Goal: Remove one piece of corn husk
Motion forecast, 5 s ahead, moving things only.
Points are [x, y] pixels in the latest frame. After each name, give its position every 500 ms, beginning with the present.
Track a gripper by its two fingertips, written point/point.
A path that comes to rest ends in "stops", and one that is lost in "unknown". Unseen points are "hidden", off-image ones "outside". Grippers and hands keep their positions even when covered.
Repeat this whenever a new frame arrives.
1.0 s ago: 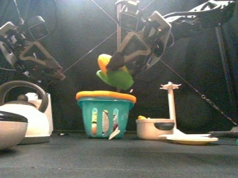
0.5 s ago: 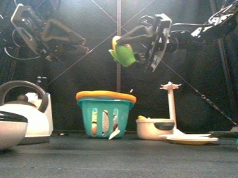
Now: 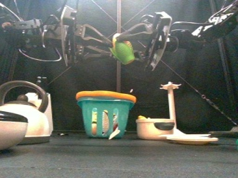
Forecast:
toy corn cob with green husk: [123, 49] [123, 55] [123, 57] [123, 58] [124, 56] [126, 53] [127, 51] [127, 52] [127, 52] [128, 53] [127, 55]
green corn husk piece: [119, 56] [120, 61] [120, 63] [121, 65] [122, 64] [123, 61] [124, 59] [125, 59] [125, 60] [125, 61] [126, 64]
robot's left gripper: [106, 55]/[109, 40] [105, 61]/[110, 45] [104, 67]/[110, 49] [105, 64]/[108, 56] [103, 67]/[106, 58] [98, 73]/[100, 65] [99, 71]/[102, 59] [103, 66]/[107, 46] [110, 67]/[114, 45] [112, 71]/[117, 50] [114, 67]/[115, 58]
robot's right gripper: [122, 35]/[119, 56] [121, 40]/[120, 60] [121, 42]/[120, 62] [121, 44]/[120, 62] [121, 43]/[120, 61] [123, 40]/[122, 58] [124, 39]/[123, 57] [125, 40]/[123, 58] [125, 40]/[123, 58] stops

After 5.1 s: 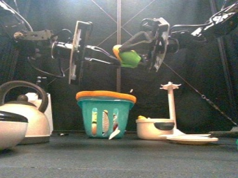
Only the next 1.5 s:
green corn husk piece: [126, 65] [125, 66] [122, 68] [118, 73]
white knife with dark handle: [199, 135] [199, 135] [200, 136] [205, 137]
robot's left gripper: [114, 67]/[115, 59] [111, 71]/[112, 64] [105, 76]/[107, 70] [105, 76]/[107, 70]
robot's right gripper: [124, 43]/[123, 61] [124, 43]/[123, 61] [124, 46]/[123, 54] [125, 51]/[124, 58]

